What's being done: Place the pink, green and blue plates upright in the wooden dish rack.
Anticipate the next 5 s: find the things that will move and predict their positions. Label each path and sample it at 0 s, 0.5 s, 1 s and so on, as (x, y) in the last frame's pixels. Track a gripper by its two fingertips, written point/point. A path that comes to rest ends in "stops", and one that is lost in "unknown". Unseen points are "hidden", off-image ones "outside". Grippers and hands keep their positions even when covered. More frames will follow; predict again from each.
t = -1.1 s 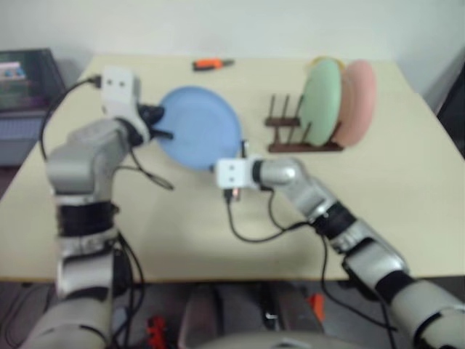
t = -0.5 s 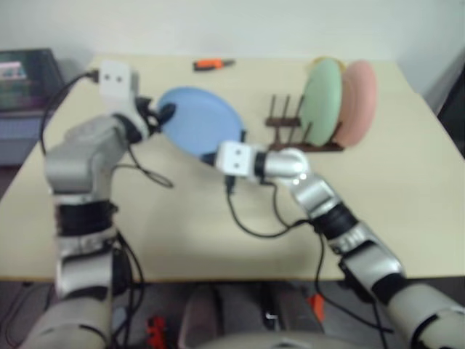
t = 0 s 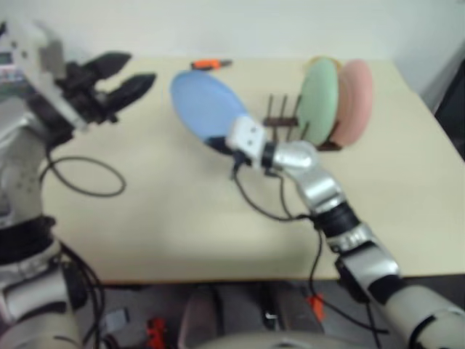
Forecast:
blue plate: (211, 112) (247, 47) (274, 52) (281, 65) (283, 73) (287, 85) (290, 94) (290, 95) (289, 91) (289, 92) (287, 100)
left gripper: (155, 76)/(132, 55) (177, 132)/(161, 112) (198, 146)/(183, 127) (205, 149)/(190, 130) (206, 151)/(192, 132) (208, 152)/(193, 133) (209, 153)/(194, 134) stops
right gripper: (204, 141)/(212, 138) (238, 57)/(246, 55) (272, 37)/(278, 38) (280, 46)/(286, 45) (283, 53)/(289, 52) (287, 55)/(293, 54) (285, 55)/(292, 53) (280, 55)/(290, 53) (277, 60)/(298, 55) (271, 77)/(299, 60) (278, 78)/(302, 54)

